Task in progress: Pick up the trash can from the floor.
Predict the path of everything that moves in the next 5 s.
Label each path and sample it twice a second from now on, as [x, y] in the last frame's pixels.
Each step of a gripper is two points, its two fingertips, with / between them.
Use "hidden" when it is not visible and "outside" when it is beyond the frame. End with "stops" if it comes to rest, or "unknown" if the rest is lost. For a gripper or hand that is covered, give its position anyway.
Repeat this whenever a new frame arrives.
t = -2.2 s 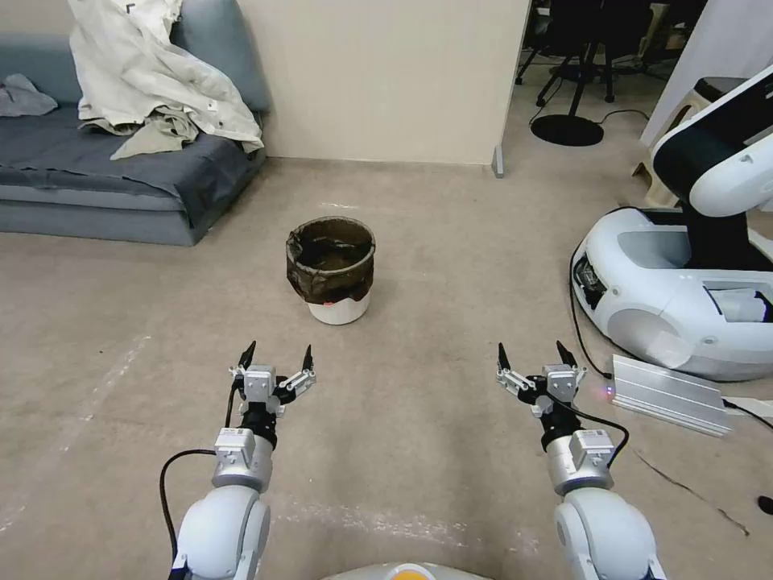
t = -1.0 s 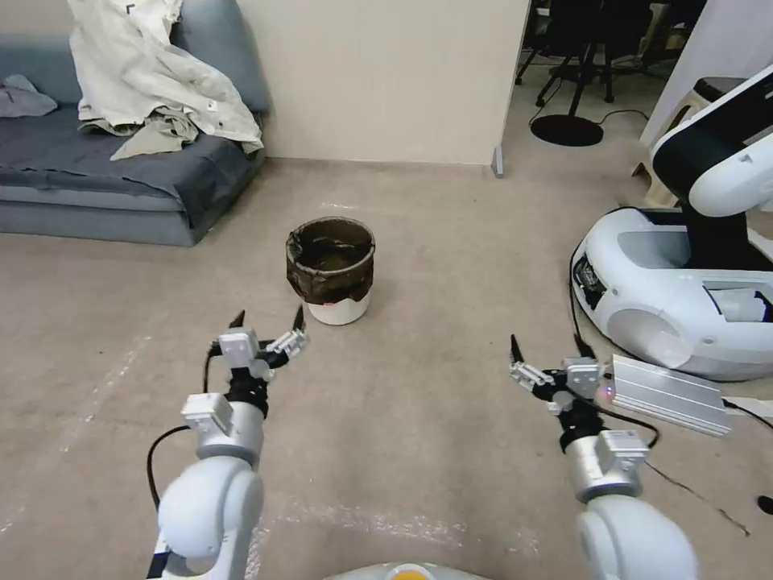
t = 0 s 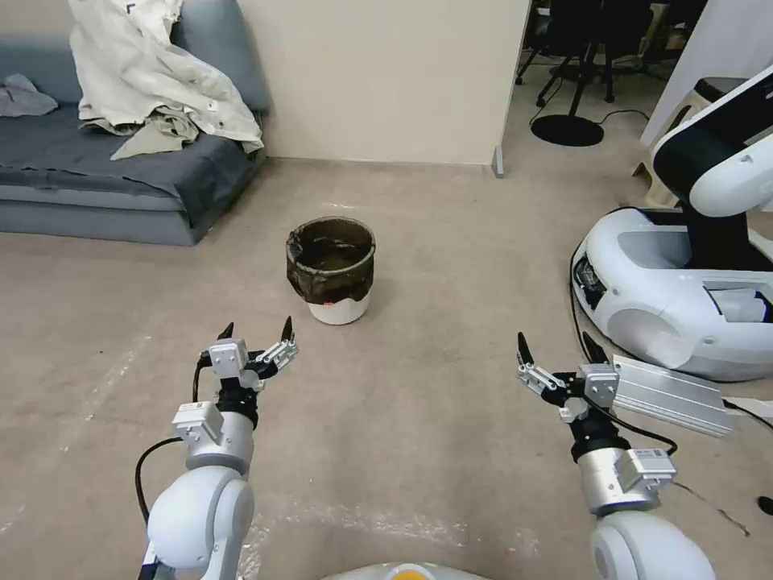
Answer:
white trash can with dark liner: [331, 269] [348, 267] [368, 266] [378, 272] [377, 294] [376, 319] [376, 328] stops
robot's left gripper: [234, 321]/[291, 314] [231, 324]/[289, 316] [225, 323]/[284, 314] [225, 324]/[285, 316] [226, 323]/[286, 315] [228, 320]/[288, 313] [236, 313]/[294, 307] [258, 299]/[313, 292] [266, 298]/[319, 292] [267, 305]/[319, 300] [295, 314]/[342, 308]
robot's right gripper: [586, 332]/[522, 333] [586, 330]/[523, 330] [587, 329]/[523, 329] [587, 330]/[523, 330] [587, 329]/[523, 329] [585, 329]/[522, 329] [581, 326]/[519, 326] [582, 322]/[519, 322] [575, 316]/[514, 317] stops

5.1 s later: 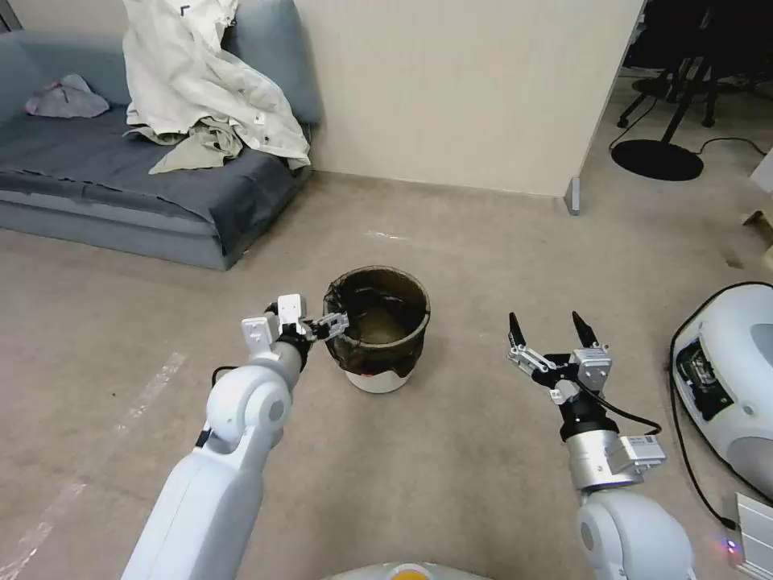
white trash can with dark liner: [376, 329] [376, 329] [376, 329] [376, 329] [376, 329] [375, 329] [373, 331] [379, 336] [375, 330] [353, 313] [336, 302]
robot's left gripper: [300, 310]/[347, 303] [314, 290]/[359, 284] [315, 293]/[359, 287] [313, 297]/[356, 293] [312, 305]/[353, 302] [318, 312]/[357, 312] [322, 319]/[357, 319] [328, 322]/[346, 322] [329, 319]/[332, 319] [303, 296]/[303, 296] [281, 281]/[282, 281]

